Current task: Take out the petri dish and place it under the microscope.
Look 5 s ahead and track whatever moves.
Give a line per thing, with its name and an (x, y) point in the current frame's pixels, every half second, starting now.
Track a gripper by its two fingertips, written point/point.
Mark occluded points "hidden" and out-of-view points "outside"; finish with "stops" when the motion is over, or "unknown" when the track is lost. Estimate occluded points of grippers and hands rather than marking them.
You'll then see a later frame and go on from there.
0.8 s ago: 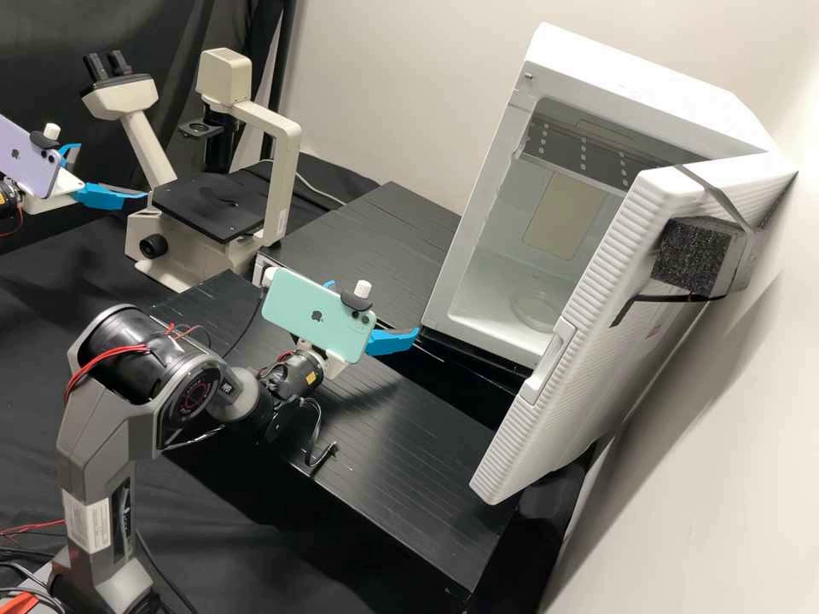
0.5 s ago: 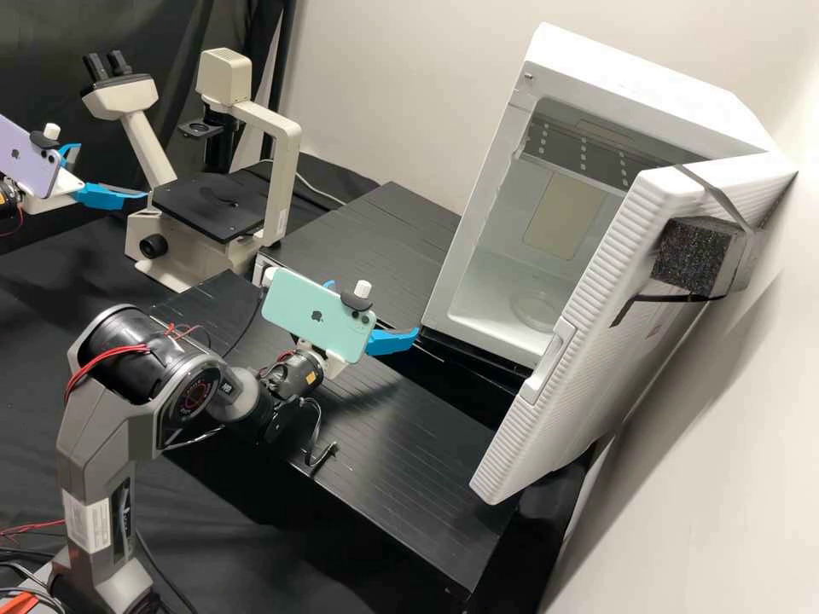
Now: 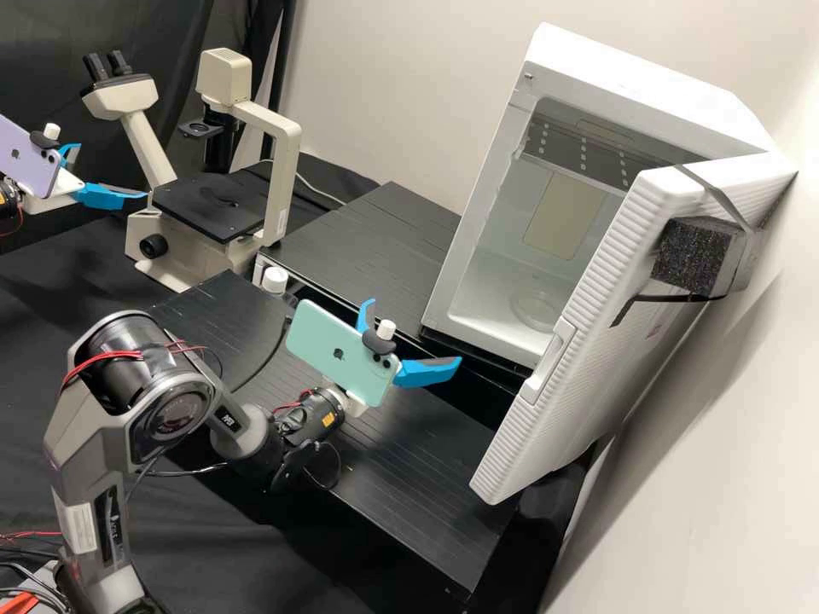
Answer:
robot's right gripper: (458, 364)/(377, 307) (540, 358)/(460, 299) (583, 333)/(501, 281) (588, 335)/(507, 291) (586, 335)/(507, 292) (586, 338)/(509, 291) (582, 342)/(508, 294) (575, 335)/(522, 300) (575, 335)/(522, 300) (575, 336)/(522, 301) (569, 339)/(516, 303)

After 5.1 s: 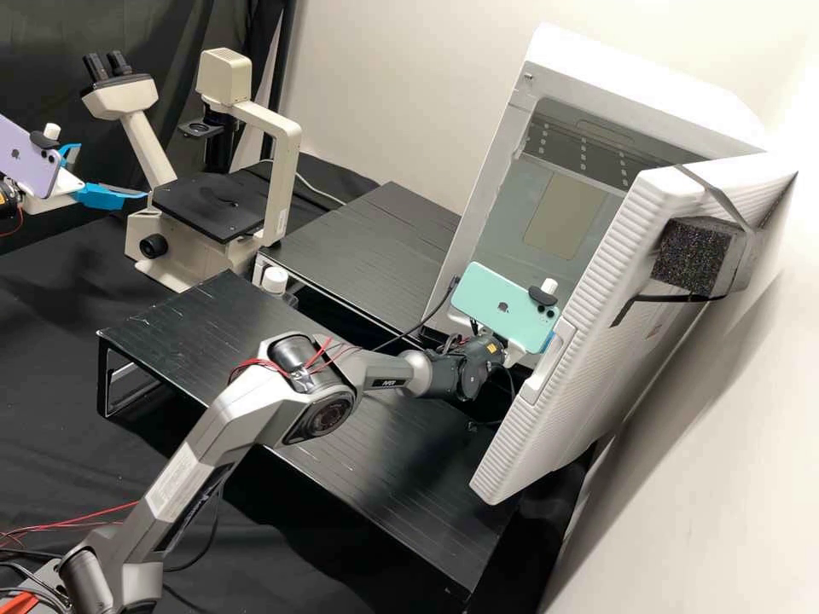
clear petri dish: (535, 306) (514, 330) (427, 330) (299, 255) (243, 223) (219, 208) (216, 202) (213, 189) (214, 189) stops
robot's right gripper: (568, 340)/(515, 303) (551, 351)/(495, 307) (467, 352)/(409, 307) (339, 260)/(267, 237) (279, 226)/(210, 210) (256, 206)/(189, 194) (253, 198)/(191, 186) (252, 186)/(192, 174) (250, 199)/(192, 188) (256, 204)/(199, 193) (267, 203)/(188, 187)

